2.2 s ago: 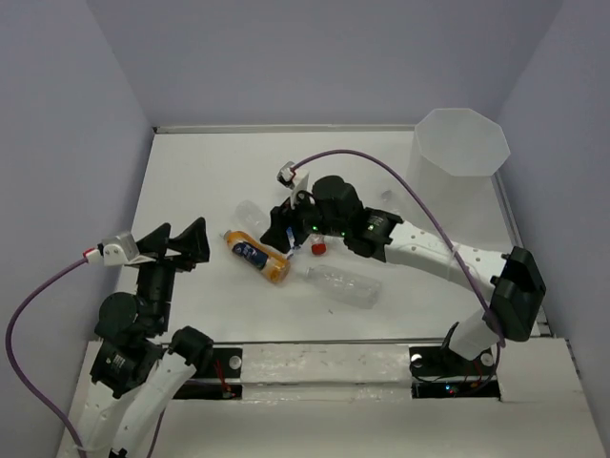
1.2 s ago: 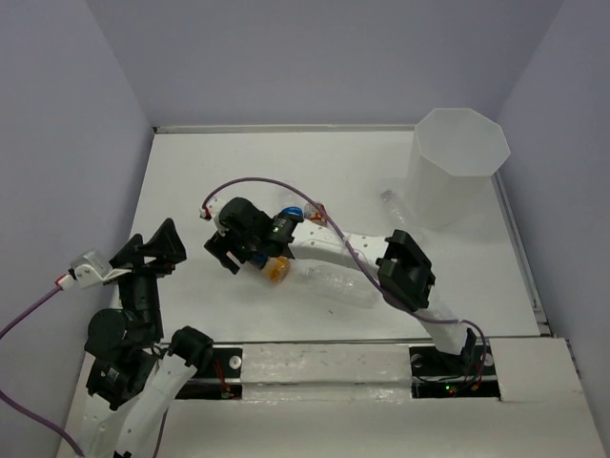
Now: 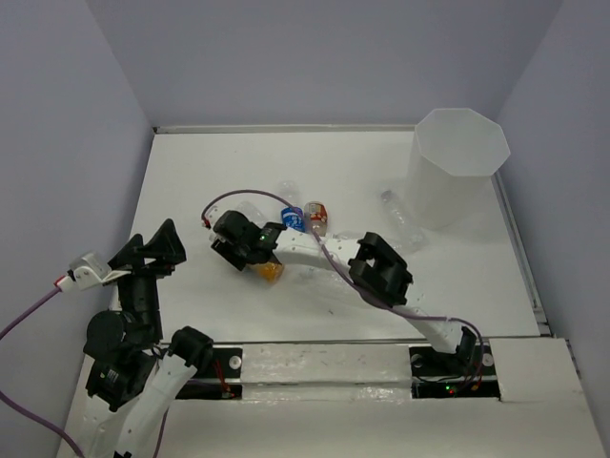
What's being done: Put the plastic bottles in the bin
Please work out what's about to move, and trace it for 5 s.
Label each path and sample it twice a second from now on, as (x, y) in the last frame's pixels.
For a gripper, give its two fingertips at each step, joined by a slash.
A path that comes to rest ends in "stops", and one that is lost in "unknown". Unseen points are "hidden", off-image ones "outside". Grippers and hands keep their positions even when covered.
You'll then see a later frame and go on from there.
orange drink bottle: (254, 258) (333, 174) (447, 101) (474, 102) hidden (447, 172) (448, 176) hidden (448, 176) stops
clear plastic bottle: (342, 284) (342, 284) (342, 284) (342, 284) (342, 284) (342, 285) (339, 288) (382, 194) (455, 126) hidden hidden
robot's left gripper: (137, 233)/(166, 219) (144, 231)/(174, 219) (151, 229)/(182, 219) (153, 228)/(183, 219) (156, 226)/(187, 217) (170, 221)/(202, 213) (174, 220)/(206, 213) (175, 220)/(207, 214) (180, 220)/(212, 215) (182, 219)/(214, 215) (186, 217)/(219, 213)
robot's right gripper: (235, 258)/(245, 245) (285, 159)/(304, 150) (459, 69)/(481, 75) (454, 89)/(492, 97) (333, 178)/(342, 172) (317, 281)/(337, 262) (314, 290)/(329, 275) (320, 196)/(341, 184) (468, 76)/(494, 84) (442, 90)/(473, 97) (296, 173)/(313, 169)

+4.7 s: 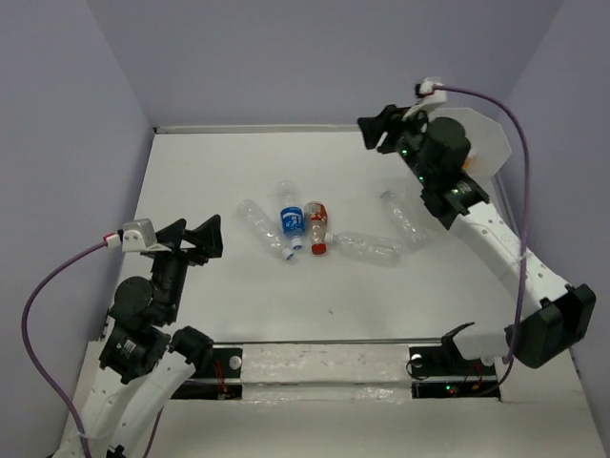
blue-label bottle: (291, 215) (291, 215) (291, 215) (296, 208) (391, 116) (451, 121) hidden (444, 164) stops
clear plastic bottle: (264, 228) (265, 228) (265, 228) (265, 228) (273, 223) (270, 225) (266, 227) (271, 225) (275, 223) (286, 192) (441, 100)
robot's right gripper: (365, 115)/(383, 114) (276, 179)/(302, 172) (276, 192)/(297, 187) (276, 191)/(296, 186) (339, 81)/(366, 81) (478, 72)/(508, 79) (423, 83)/(447, 86) (265, 205)/(281, 196) (249, 220)/(269, 207) (256, 196)/(269, 188) (486, 29)/(508, 38)

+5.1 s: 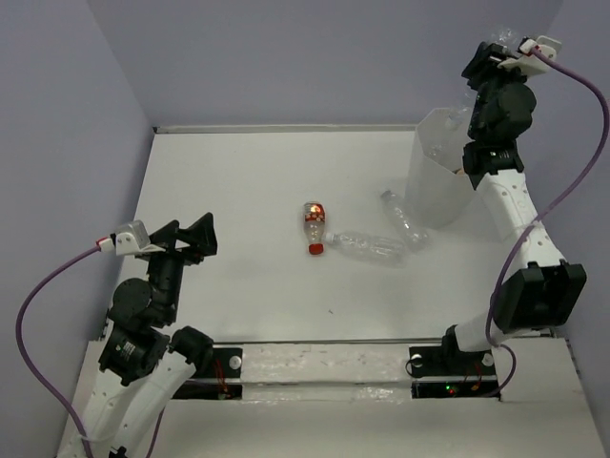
clear plastic bottle: (480, 78) (456, 143) (448, 147) (441, 153) (441, 153) hidden (443, 149) stops
clear plastic bottle: (366, 246) (366, 246) (366, 246) (366, 246) (374, 242) (417, 150) (478, 121) (476, 133) (468, 137) stops
robot's right gripper: (488, 42)/(509, 50) (475, 77)/(511, 86) (341, 173)/(358, 165) (339, 246)/(360, 227) (348, 248)/(361, 236) (381, 148)/(405, 142) (484, 80)/(509, 89) (485, 93)/(520, 109) (377, 129)/(403, 126) (362, 216)/(390, 204) (380, 209)/(404, 198)

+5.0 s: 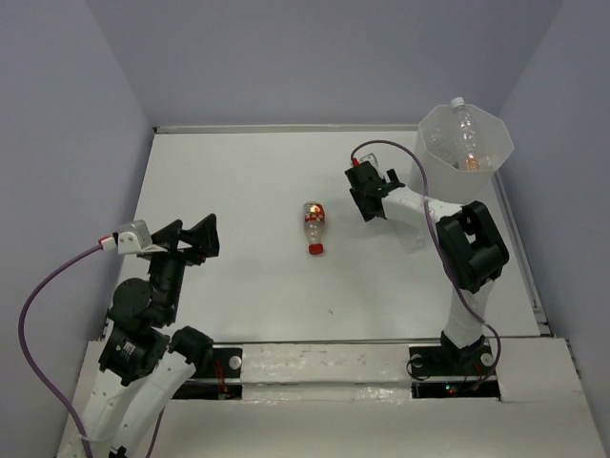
orange drink bottle: (458, 176) (458, 176) (458, 176) hidden (458, 173) (453, 172) (452, 172) (448, 171) (445, 169) stops
clear plastic bottle: (405, 221) (400, 221) (388, 177) (479, 88) (505, 116) (503, 116) (503, 95) (445, 97) (440, 110) (438, 125) (434, 131)
robot's right gripper: (379, 210)/(403, 199) (388, 211)/(407, 202) (370, 176)/(391, 169) (475, 60)/(504, 67) (504, 89)/(530, 98) (498, 89)/(524, 97) (491, 71)/(518, 77) (431, 75)/(454, 75) (427, 94)/(450, 92) (425, 105)/(454, 106) (425, 98)/(458, 101)

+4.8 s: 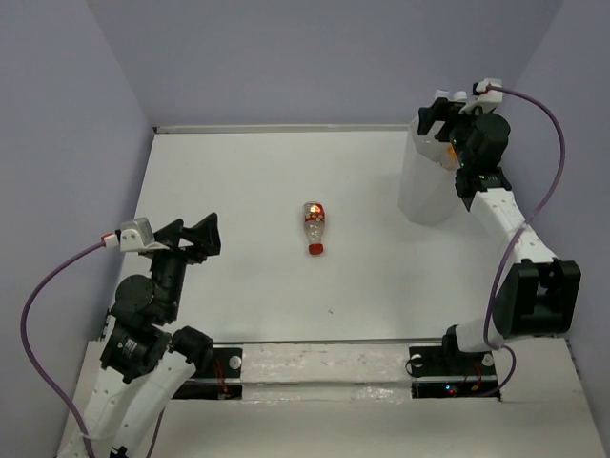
small red-capped bottle: (315, 227) (315, 227) (315, 227) (316, 228) (394, 156) (457, 100) (458, 115) (455, 122) (456, 124) (455, 135) (452, 148)
robot's right gripper: (421, 108)/(453, 110) (383, 117)/(407, 115) (309, 216)/(339, 210) (298, 218)/(324, 213) (309, 187)/(327, 183) (453, 63)/(477, 68) (444, 92)/(480, 97) (454, 94)/(485, 100) (449, 123)/(467, 129) (436, 138)/(454, 144) (446, 134)/(446, 134)

